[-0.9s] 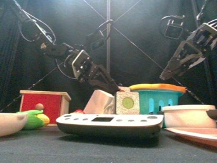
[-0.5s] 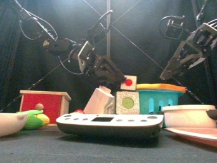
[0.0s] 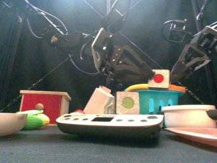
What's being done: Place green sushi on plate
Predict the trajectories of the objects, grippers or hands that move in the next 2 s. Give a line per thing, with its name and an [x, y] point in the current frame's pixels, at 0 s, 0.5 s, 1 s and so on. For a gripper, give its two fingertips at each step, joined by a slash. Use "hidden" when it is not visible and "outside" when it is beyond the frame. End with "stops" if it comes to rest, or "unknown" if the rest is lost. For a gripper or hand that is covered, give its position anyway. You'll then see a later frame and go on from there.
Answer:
sushi block with red dot: [159, 79] [184, 91] [183, 104] [191, 117] [203, 127]
robot's left gripper: [134, 74]/[135, 66] [154, 82]/[158, 73] [155, 94]/[160, 88] [157, 94]/[162, 89] [157, 95]/[162, 89]

